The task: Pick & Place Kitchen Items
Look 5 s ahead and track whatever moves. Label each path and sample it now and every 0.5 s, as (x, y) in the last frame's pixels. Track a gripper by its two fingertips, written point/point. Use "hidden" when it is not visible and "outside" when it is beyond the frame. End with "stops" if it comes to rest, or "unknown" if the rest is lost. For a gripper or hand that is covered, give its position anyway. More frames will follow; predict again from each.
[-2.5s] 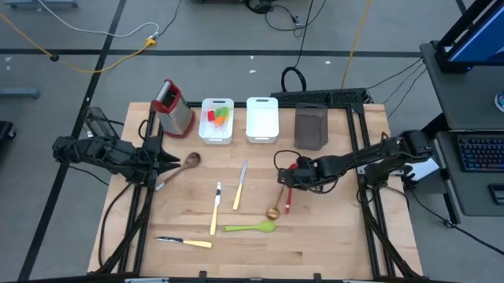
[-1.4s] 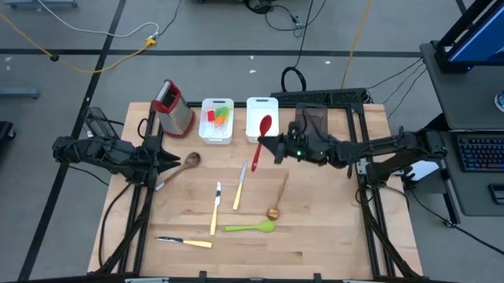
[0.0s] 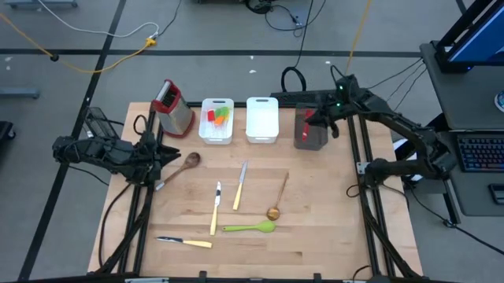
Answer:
robot's right gripper: (305, 122)/(305, 123) (309, 125)/(310, 126) (306, 127)/(307, 128) (308, 124)/(309, 126) (312, 120)/(313, 122) (302, 114)/(303, 115) (288, 147)/(288, 145) (279, 172)/(278, 170) (275, 179)/(274, 176) (277, 190)/(274, 184) (279, 202)/(273, 194)

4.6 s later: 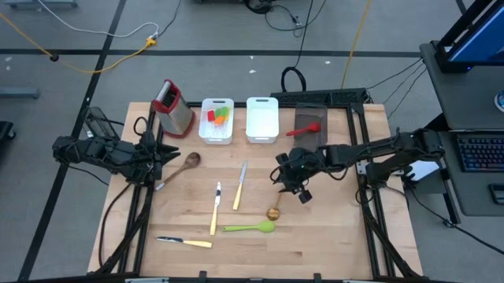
light brown wooden spoon: (278, 200) (278, 200) (278, 200) (278, 200) (277, 199) (279, 195) (283, 186) (283, 173) (284, 155) (289, 128) (300, 114)
robot's right gripper: (278, 192)/(274, 185) (280, 204)/(274, 196) (282, 206)/(275, 199) (282, 202)/(276, 196) (282, 201)/(282, 201) (282, 198)/(282, 198) (279, 186)/(279, 185) (281, 179)/(281, 179) (282, 156)/(282, 156) (288, 126)/(288, 127) (295, 109)/(295, 110)

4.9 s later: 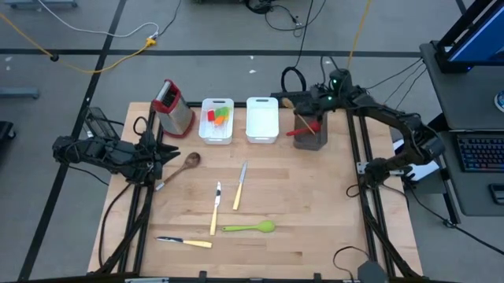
light brown wooden spoon: (297, 114) (313, 114) (315, 122) (313, 125) (310, 126) stops
robot's left gripper: (180, 149)/(181, 153) (180, 149)/(181, 153) (180, 149)/(181, 153) (180, 149)/(181, 153) (180, 149)/(181, 153) (180, 149)/(181, 153) (180, 148)/(182, 153) (185, 151)/(186, 156) (196, 161)/(197, 165) (190, 158)/(194, 161) (184, 153)/(188, 156)
robot's right gripper: (293, 112)/(294, 112) (310, 113)/(310, 113) (310, 120)/(310, 121) (308, 125)/(308, 126) (308, 122)/(311, 125) (309, 117)/(312, 120) (311, 114)/(311, 114) (308, 110)/(308, 110) (313, 118)/(313, 118) (325, 130)/(325, 130) (328, 139)/(328, 139)

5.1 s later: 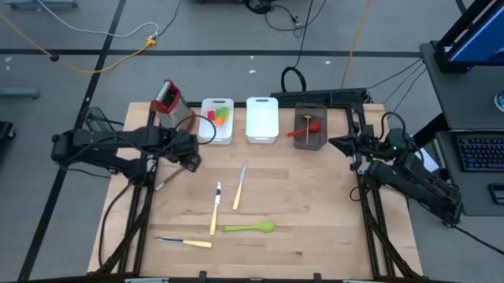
dark brown wooden spoon: (180, 169) (180, 169) (180, 169) (180, 169) (181, 170) (185, 170) (196, 169) (206, 167) (222, 161) (241, 152) (252, 149)
robot's left gripper: (183, 156)/(189, 159) (177, 157)/(191, 166) (172, 162)/(186, 172) (173, 169)/(188, 176) (178, 172)/(191, 178) (182, 172)/(185, 174) (184, 172)/(185, 173) (192, 172)/(193, 172) (231, 157)/(232, 157) (245, 154)/(245, 154) (265, 145)/(265, 145)
robot's right gripper: (328, 141)/(328, 141) (328, 141)/(328, 141) (328, 141)/(328, 141) (328, 141)/(328, 141) (328, 141)/(328, 141) (328, 140)/(328, 140) (328, 139)/(328, 139) (328, 139)/(328, 139) (324, 141)/(324, 141) (316, 147)/(316, 146) (293, 161)/(291, 156)

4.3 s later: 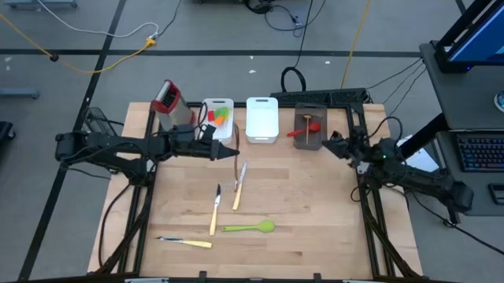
dark brown wooden spoon: (237, 153) (247, 150) (258, 147) (266, 144) (266, 144) (267, 144) (267, 143) (268, 141) (268, 138) (275, 125) (291, 114)
robot's left gripper: (239, 153)/(239, 153) (258, 149)/(258, 149) (269, 143)/(269, 143) (269, 142)/(269, 143) (268, 143)/(269, 143) (269, 143)/(269, 143) (269, 144)/(269, 145) (268, 143)/(270, 145) (265, 138)/(270, 146) (245, 141)/(251, 150) (243, 144)/(249, 153)
robot's right gripper: (320, 144)/(320, 144) (302, 154)/(301, 152) (283, 165)/(280, 157) (274, 161)/(272, 152) (262, 161)/(261, 151) (256, 156)/(256, 152) (255, 155)/(255, 154) (255, 155)/(255, 154) (256, 150)/(256, 149) (263, 134)/(263, 134) (278, 120)/(278, 120)

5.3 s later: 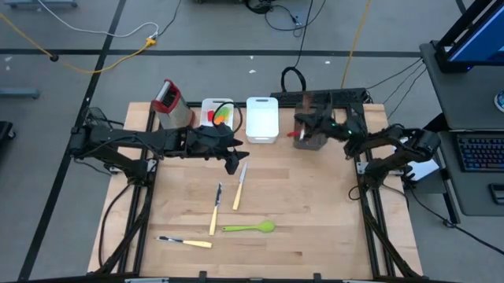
dark brown wooden spoon: (305, 115) (308, 121) (312, 126) (315, 127) stops
robot's left gripper: (243, 143)/(249, 153) (242, 143)/(247, 153) (240, 136)/(247, 145) (239, 131)/(246, 140) (240, 133)/(246, 141) (240, 134)/(247, 142) (240, 134)/(247, 142) (241, 135)/(247, 144) (243, 138)/(248, 148) (242, 153)/(246, 163) (240, 172)/(242, 184)
robot's right gripper: (294, 115)/(294, 116) (304, 115)/(303, 116) (306, 123)/(306, 124) (307, 123)/(306, 125) (308, 120)/(306, 125) (307, 123)/(307, 124) (305, 127)/(305, 128) (310, 118)/(307, 122) (313, 123)/(310, 127) (307, 147)/(306, 147) (307, 173)/(307, 173)

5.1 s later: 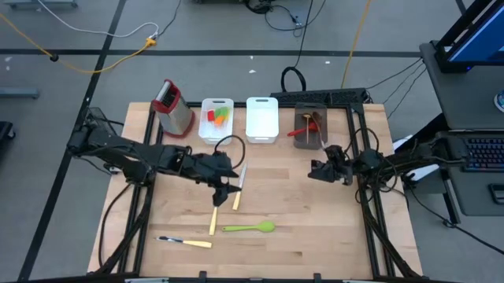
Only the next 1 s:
robot's left gripper: (239, 176)/(242, 188) (239, 178)/(241, 190) (219, 172)/(218, 184)
robot's right gripper: (307, 175)/(307, 175) (294, 183)/(294, 183) (273, 191)/(273, 190)

